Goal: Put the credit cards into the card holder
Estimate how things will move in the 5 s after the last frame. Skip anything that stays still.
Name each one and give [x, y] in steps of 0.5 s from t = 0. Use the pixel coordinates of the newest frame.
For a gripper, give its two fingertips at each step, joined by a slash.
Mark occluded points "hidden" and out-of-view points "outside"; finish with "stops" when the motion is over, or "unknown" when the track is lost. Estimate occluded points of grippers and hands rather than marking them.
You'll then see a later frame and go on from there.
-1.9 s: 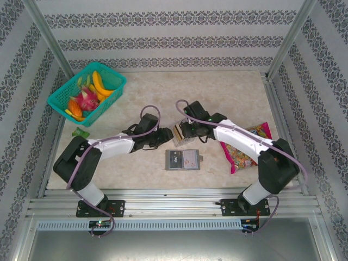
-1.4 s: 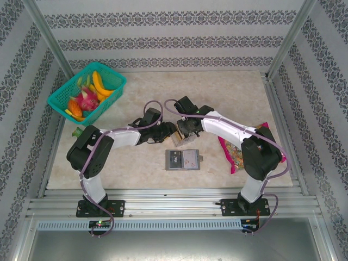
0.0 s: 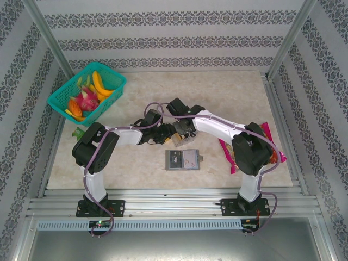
black VIP credit card: [185, 128] [185, 128] [185, 128] [185, 128] [185, 128] [186, 130] [192, 140] [198, 149] [199, 154] [196, 155] [184, 155]
robot's left gripper: [170, 137]/[176, 133] [170, 138]/[176, 133] [170, 138]/[176, 133] [170, 138]/[176, 133] [170, 138]/[176, 133] [171, 138]/[176, 133] [171, 135]/[177, 130] [168, 140]/[175, 137] [163, 155]/[171, 152] [164, 160]/[170, 158] [162, 157]/[169, 155]
robot's right gripper: [182, 129]/[189, 125] [184, 129]/[190, 126] [185, 127]/[189, 125] [186, 126]/[187, 125] [186, 124]/[186, 124] [184, 124]/[184, 124] [193, 124]/[193, 124] [203, 145]/[203, 145] [202, 152]/[202, 152] [199, 153]/[199, 153] [187, 151]/[187, 151]

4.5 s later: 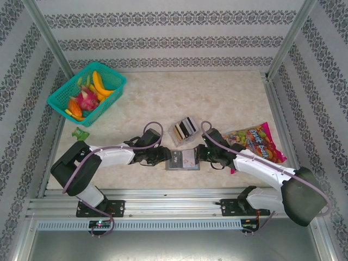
black VIP credit card: [196, 155] [184, 155] [186, 155] [186, 156] [182, 159] [184, 158] [184, 159] [179, 159] [176, 159] stops
robot's right gripper: [199, 153]/[199, 153] [187, 151]/[187, 151] [190, 148]/[190, 148] [190, 154]/[190, 154] [187, 158]/[187, 158] [188, 157]/[188, 157] [190, 159]/[190, 159] [185, 158]/[185, 158] [180, 158]/[180, 158] [181, 156]/[183, 157] [180, 159]/[180, 159]

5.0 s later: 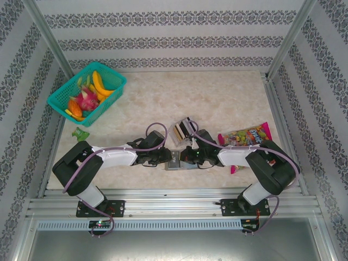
robot's left gripper: [165, 159]/[170, 158] [162, 156]/[169, 154] [161, 158]/[169, 155] [162, 160]/[171, 156] [166, 159]/[171, 156] [168, 154]/[168, 154] [166, 155]/[167, 155] [167, 154]/[167, 153] [165, 154]/[166, 154] [167, 149]/[167, 148] [182, 153]/[188, 152]
robot's right gripper: [180, 159]/[180, 159] [183, 151]/[189, 152] [198, 156]/[205, 157] [201, 157]/[201, 158] [201, 157]/[201, 157] [202, 157]/[202, 157] [207, 154]/[213, 156] [191, 152]/[202, 153] [199, 152]/[204, 152] [200, 154]/[200, 154] [196, 153]/[196, 153]

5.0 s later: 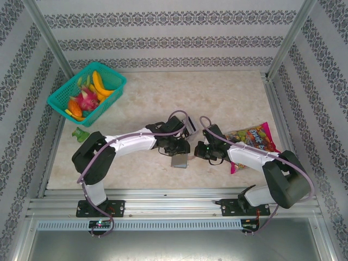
robot's left gripper: [182, 153]/[188, 152] [172, 150]/[179, 149] [169, 150]/[176, 149] [169, 153]/[177, 152] [171, 154]/[177, 153] stops
robot's right gripper: [196, 153]/[196, 153] [194, 152]/[194, 152] [194, 153]/[195, 153] [193, 151]/[194, 151] [186, 152]/[187, 153] [183, 147]/[188, 149] [189, 151]/[190, 152] [186, 155]/[187, 155] [185, 156]/[186, 156] stops

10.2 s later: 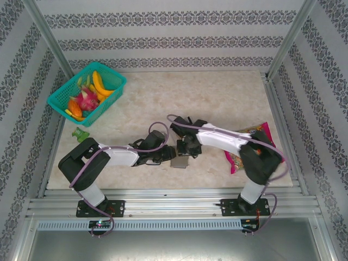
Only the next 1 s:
robot's left gripper: [171, 156]/[175, 155] [131, 132]/[150, 127] [93, 134]/[113, 131]
robot's right gripper: [183, 154]/[189, 154] [234, 124]/[254, 128] [228, 122]/[245, 123]

